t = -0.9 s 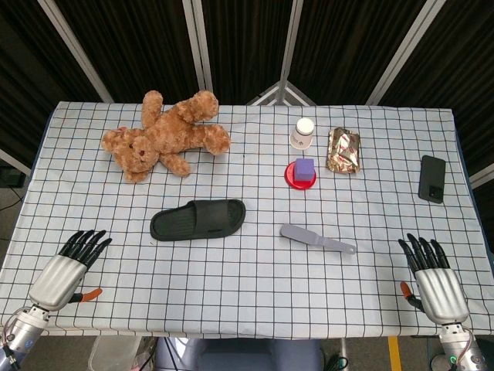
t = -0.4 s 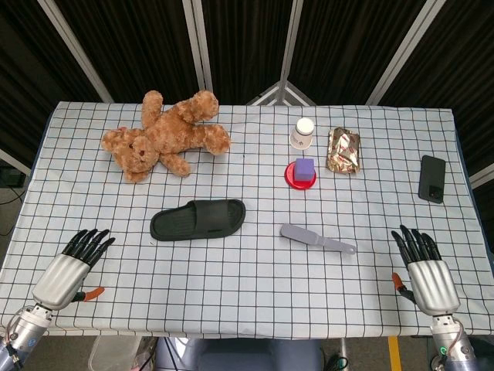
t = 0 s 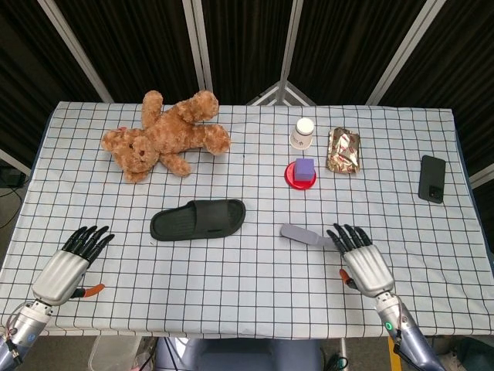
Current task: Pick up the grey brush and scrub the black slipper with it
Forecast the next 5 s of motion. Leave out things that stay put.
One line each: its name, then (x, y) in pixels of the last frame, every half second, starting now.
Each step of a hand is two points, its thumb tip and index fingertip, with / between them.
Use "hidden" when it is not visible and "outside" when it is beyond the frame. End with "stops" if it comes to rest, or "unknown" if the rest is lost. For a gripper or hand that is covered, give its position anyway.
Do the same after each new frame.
grey brush: (317, 239) (317, 239) (317, 239) (317, 239) (317, 240) (316, 240) (301, 233) (247, 235) (215, 234) (218, 223) (242, 216)
left robot hand: (104, 285)/(114, 235) (101, 283)/(111, 232) (100, 279)/(110, 229) (101, 280)/(111, 230) (101, 281)/(111, 230) (103, 281)/(114, 232) (140, 274)/(155, 233) (155, 263)/(173, 224) (152, 264)/(169, 226) stops
right robot hand: (341, 270)/(327, 230) (299, 254)/(285, 221) (298, 245)/(287, 220) (301, 245)/(291, 221) (304, 243)/(296, 224) (302, 243)/(296, 225) (286, 240)/(278, 220) (233, 244)/(224, 222) (201, 242)/(193, 222) (203, 227)/(194, 206) (226, 220)/(220, 200)

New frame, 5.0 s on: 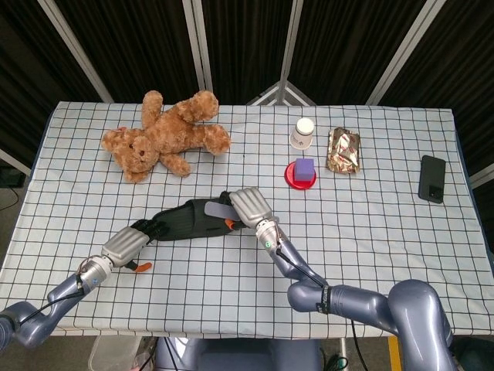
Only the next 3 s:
grey brush: (242, 216) (233, 223) (227, 228) (242, 220) (258, 211) (288, 229) (310, 247)
left robot hand: (151, 264)/(169, 228) (152, 266)/(170, 229) (153, 267)/(170, 231) (152, 267)/(170, 232) (154, 273)/(172, 231) (139, 282)/(151, 231) (130, 287)/(139, 233)
right robot hand: (226, 220)/(220, 200) (218, 228)/(212, 208) (213, 234)/(207, 214) (228, 225)/(223, 205) (244, 216)/(239, 196) (273, 234)/(268, 214) (296, 253)/(290, 234)

